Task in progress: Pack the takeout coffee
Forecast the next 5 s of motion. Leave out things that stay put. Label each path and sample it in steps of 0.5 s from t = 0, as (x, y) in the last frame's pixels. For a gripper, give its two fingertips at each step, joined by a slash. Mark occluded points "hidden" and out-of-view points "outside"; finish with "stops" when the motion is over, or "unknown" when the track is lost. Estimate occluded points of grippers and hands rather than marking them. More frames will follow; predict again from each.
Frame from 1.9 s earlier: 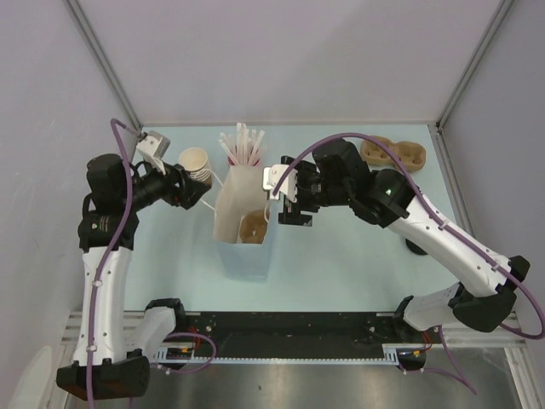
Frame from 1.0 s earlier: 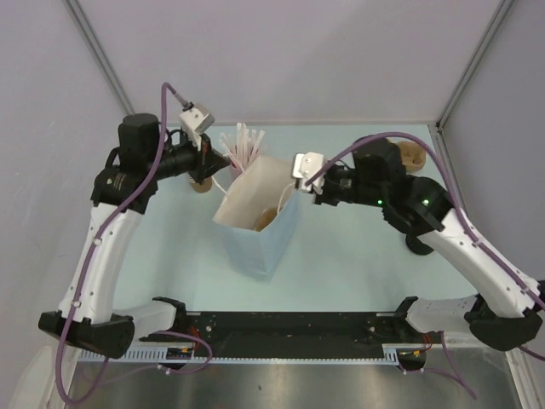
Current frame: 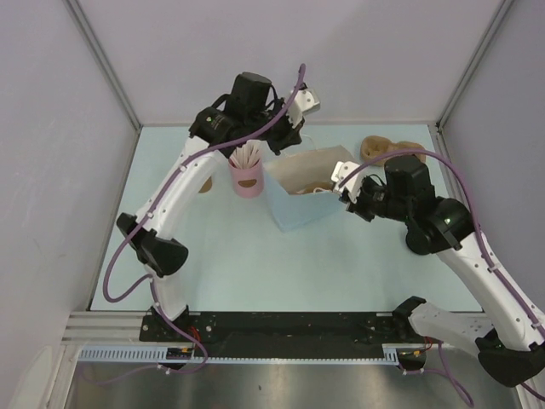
light blue paper bag: (308, 186) (325, 213) (329, 231) (324, 240) (324, 210) (349, 239) (345, 243) (327, 209) (335, 217) (327, 205) (319, 212)
brown pulp cup carrier: (307, 197) (315, 209) (313, 215) hidden (310, 210) hidden hidden (324, 227) hidden (321, 219) (313, 227)
robot's left gripper: (301, 141)/(301, 141) (314, 176)/(314, 176) (329, 217)/(329, 217) (336, 228)/(336, 228) (327, 180)/(327, 180) (310, 191)/(310, 191) (311, 185)/(311, 185) (313, 151)/(313, 151) (299, 182)/(299, 182) (301, 140)/(301, 140) (300, 168)/(300, 168)
robot's right gripper: (340, 198)/(340, 198) (360, 255)/(360, 255) (369, 265)/(369, 265) (376, 268)/(376, 268) (372, 231)/(372, 231) (356, 190)/(356, 190) (357, 188)/(357, 188) (365, 172)/(365, 172) (351, 189)/(351, 189) (366, 172)/(366, 172) (355, 203)/(355, 203)

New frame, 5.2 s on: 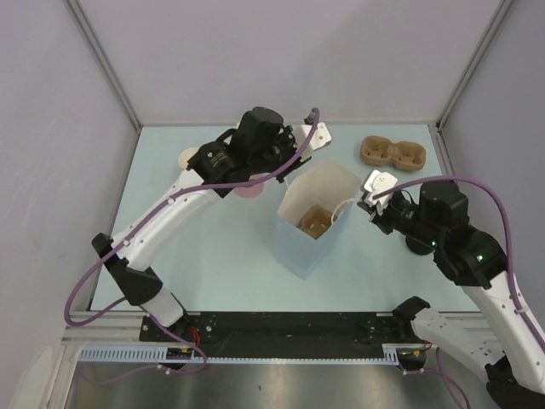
light blue paper bag: (316, 216) (315, 203) (324, 225) (323, 222) (316, 206) (308, 196) (299, 189) (299, 189) (274, 207) (276, 202) (323, 173)
brown pulp cup carrier: (309, 231) (306, 208) hidden hidden (303, 208) (297, 203) (288, 196) (287, 194) (267, 213) (268, 215) (318, 182)
robot's left gripper: (301, 160)/(301, 160) (307, 141)/(307, 141) (337, 192)/(337, 192) (347, 212)/(347, 212) (330, 156)/(330, 156) (310, 142)/(310, 142) (300, 135)/(300, 135) (299, 139)/(299, 139) (253, 152)/(253, 152) (267, 153)/(267, 153) (311, 125)/(311, 125)
robot's right gripper: (358, 202)/(358, 202) (360, 238)/(360, 238) (367, 267)/(367, 267) (371, 268)/(371, 268) (369, 238)/(369, 238) (362, 185)/(362, 185) (348, 188)/(375, 161) (362, 183)/(393, 159) (368, 175)/(401, 156) (379, 171)/(415, 159) (394, 163)/(432, 156)

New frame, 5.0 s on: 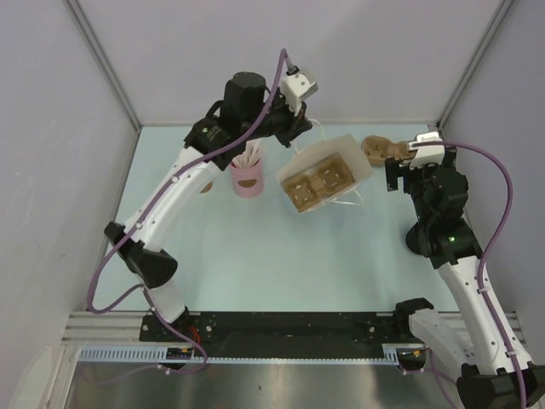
light blue paper bag: (324, 173) (314, 161) (305, 148) (298, 144) stops
brown pulp cup carrier: (318, 182) (309, 175) (299, 167) (293, 165) stops
robot's left gripper: (311, 125)/(311, 125) (323, 99)/(323, 99) (312, 85)/(313, 86) (276, 72)/(298, 84) (172, 76)/(210, 89) (184, 160)/(211, 170) (195, 156)/(215, 165) (202, 162)/(214, 167) (200, 162)/(209, 165) stops
robot's right gripper: (394, 163)/(432, 156) (402, 163)/(440, 159) (406, 164)/(444, 160) (407, 164)/(445, 160) (399, 165)/(436, 159) (384, 169)/(420, 160) stops

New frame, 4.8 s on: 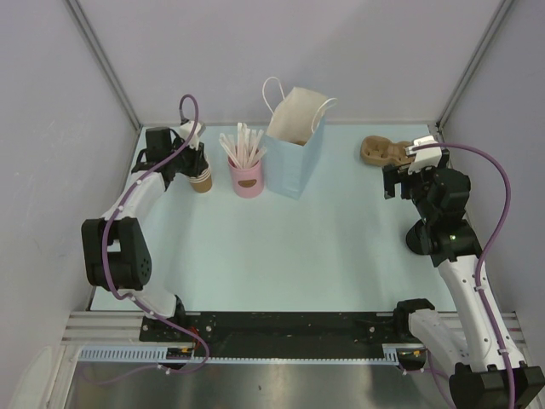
brown paper cup: (195, 164) (194, 163) (195, 163) (194, 158) (188, 141) (216, 145) (266, 179) (298, 213) (305, 225) stops
robot's left gripper: (202, 163)/(207, 165) (204, 164)/(205, 164) (204, 164)/(204, 164) (202, 158)/(202, 158) (196, 143)/(196, 143) (209, 130)/(209, 130) (273, 185)/(273, 185) (307, 225)/(307, 225) (315, 231)/(315, 231) (314, 232)/(316, 240) (310, 205)/(320, 232)
robot's right gripper: (386, 171)/(422, 162) (386, 171)/(422, 162) (387, 171)/(422, 162) (388, 171)/(423, 162) (388, 171)/(423, 162) (391, 171)/(426, 162) (412, 168)/(450, 165) (423, 169)/(461, 168) (423, 170)/(460, 169) (420, 170)/(457, 168) (423, 173)/(460, 171)

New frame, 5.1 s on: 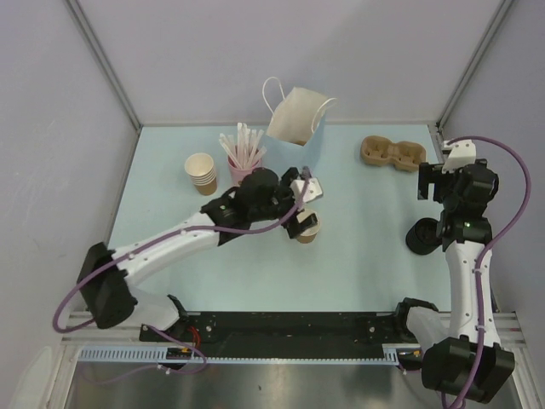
black cup lid: (428, 232) (428, 232) (428, 232) (428, 232) (427, 231) (426, 230) (418, 224) (364, 211) (338, 211) (332, 213) (332, 214)
robot's left gripper: (303, 192)/(316, 222) (245, 172)/(265, 198) (226, 182)/(248, 206) (228, 185)/(249, 209) (228, 186)/(249, 209) (228, 187)/(249, 210) (229, 187)/(250, 211) (231, 183)/(249, 210) (265, 182)/(272, 215) (306, 201)/(302, 231) (323, 202)/(319, 235)
robot's right gripper: (425, 179)/(461, 177) (420, 233)/(448, 225) (411, 238)/(428, 232) (412, 235)/(421, 232) (415, 234)/(418, 233) (418, 231)/(420, 231) (407, 224)/(408, 223) (357, 224)/(358, 222) (336, 226)/(337, 225) (330, 224)/(330, 223) (329, 224)/(329, 222)

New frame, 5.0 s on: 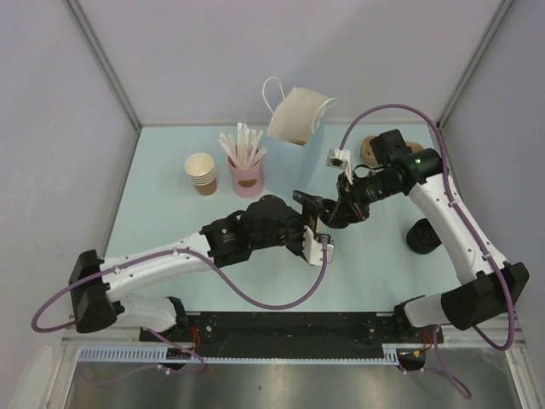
black cup lid: (332, 214) (330, 214) (330, 215) (329, 212) (321, 203) (313, 194) (309, 189) stops
robot's left gripper: (322, 200)/(319, 233) (328, 210)/(323, 239) (329, 216)/(327, 232) (329, 220)/(329, 226) (324, 225)/(324, 227) (311, 200)/(311, 202) (302, 186)/(302, 187) (298, 180)/(298, 181) (299, 179)/(300, 180) (298, 177)/(298, 177) (297, 175)/(297, 176)
robot's right gripper: (329, 224)/(329, 223) (328, 224)/(328, 222) (328, 224)/(328, 223) (330, 224)/(330, 223) (348, 202)/(353, 190) (361, 228)/(373, 200) (336, 219)/(346, 184) (317, 215)/(323, 187) (307, 215)/(311, 192) (304, 210)/(307, 196) (304, 196)/(304, 195)

